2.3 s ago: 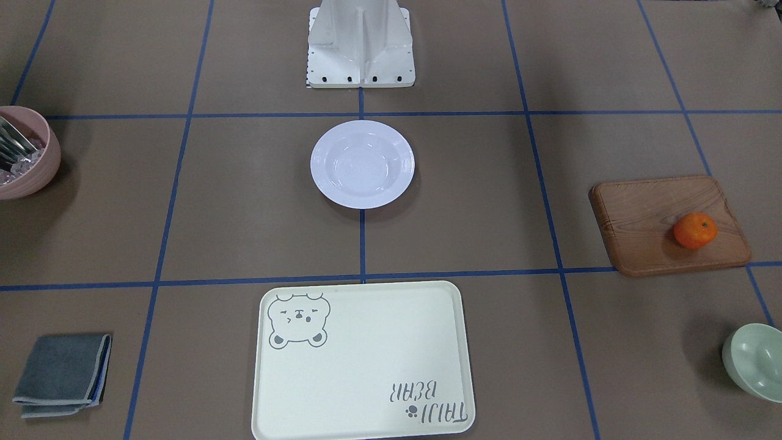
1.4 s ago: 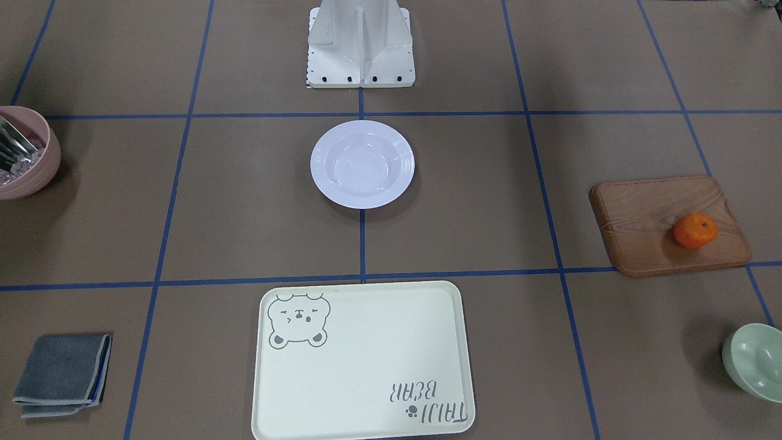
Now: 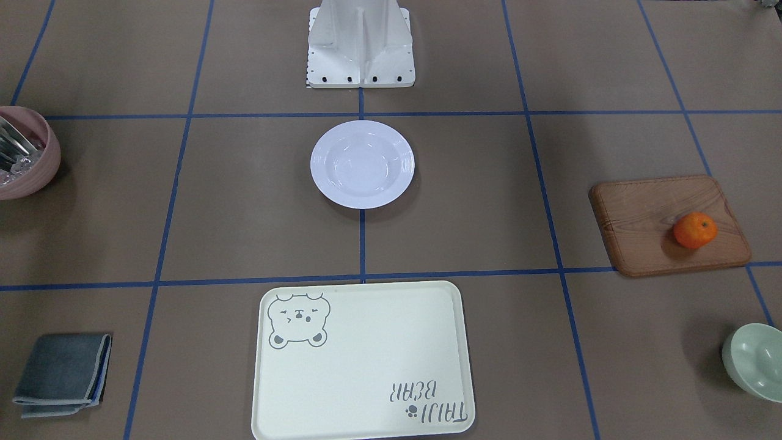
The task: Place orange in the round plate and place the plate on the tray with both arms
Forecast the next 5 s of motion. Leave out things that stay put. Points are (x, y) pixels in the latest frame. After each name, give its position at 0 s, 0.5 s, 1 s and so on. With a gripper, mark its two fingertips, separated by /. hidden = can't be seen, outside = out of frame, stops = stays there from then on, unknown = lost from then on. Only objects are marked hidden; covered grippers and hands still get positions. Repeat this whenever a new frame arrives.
orange: (695, 231) (695, 231) (695, 231) (694, 231) (684, 230) (666, 226) (611, 211) (493, 192) (382, 174) (372, 166) (363, 159)
robot's left gripper: outside (780, 215)/(733, 203) (735, 235)/(692, 225) (719, 238)/(678, 228) (707, 238)/(674, 230) (683, 235)/(651, 226) (587, 210)/(553, 205) (460, 185)/(425, 185) (392, 172)/(360, 175) (380, 160)/(350, 162) (380, 161)/(345, 163)
robot's right gripper: outside (31, 204)/outside (48, 202)/outside (48, 202)/outside (47, 202)/outside (50, 201)/outside (62, 203)/(7, 214) (106, 210)/(56, 218) (164, 219)/(120, 219) (177, 218)/(134, 218) (183, 215)/(140, 216)

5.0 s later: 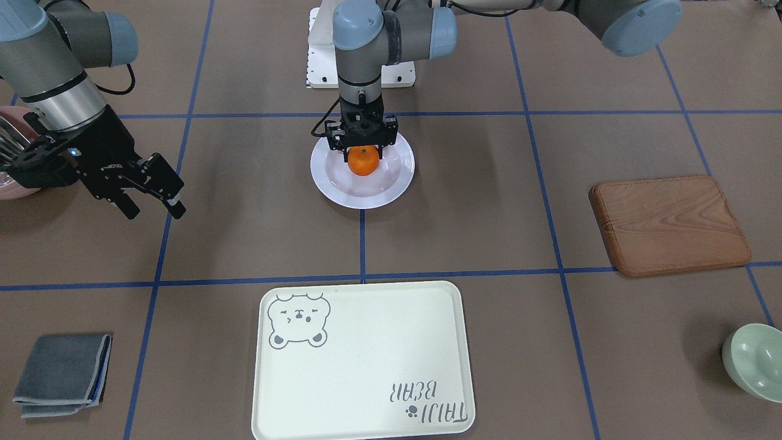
orange: (363, 159) (361, 159) (360, 159) (360, 159) (360, 159) (360, 159) (360, 159) (361, 168) (363, 180) (364, 192) (365, 214)
white round plate: (362, 164) (362, 164) (362, 164) (362, 164) (362, 164) (362, 164) (362, 164) (364, 168) (366, 173) (369, 178) (366, 197)
robot's left gripper: (379, 161)/(347, 163) (390, 161)/(347, 162) (513, 187)/(462, 184) (706, 212)/(646, 202) outside outside outside stops
robot's right gripper: (182, 216)/(139, 217) (203, 200)/(162, 201) (264, 170)/(230, 172) (312, 134)/(288, 135) (324, 120)/(304, 119) (331, 124)/(312, 122) (341, 137)/(323, 134) (337, 153)/(323, 150) (336, 162)/(331, 160) (338, 163)/(337, 163) (333, 169)/(332, 169)

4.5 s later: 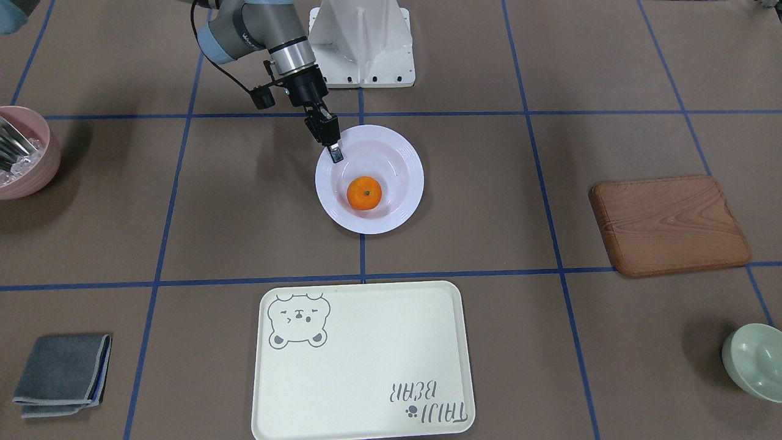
orange: (364, 193) (365, 216) (367, 255) (371, 330) (372, 383) (366, 384) stops
white round plate: (369, 178) (366, 199) (366, 235) (371, 311) (374, 364) stops
robot's right gripper: (338, 163)/(337, 163) (333, 170)/(332, 170) (325, 198)/(325, 198) (343, 287)/(342, 286) (345, 335)/(344, 334) (342, 336)/(340, 334) (356, 317)/(340, 307) (350, 307)/(311, 291) (248, 297)/(194, 289) (16, 276)/outside outside

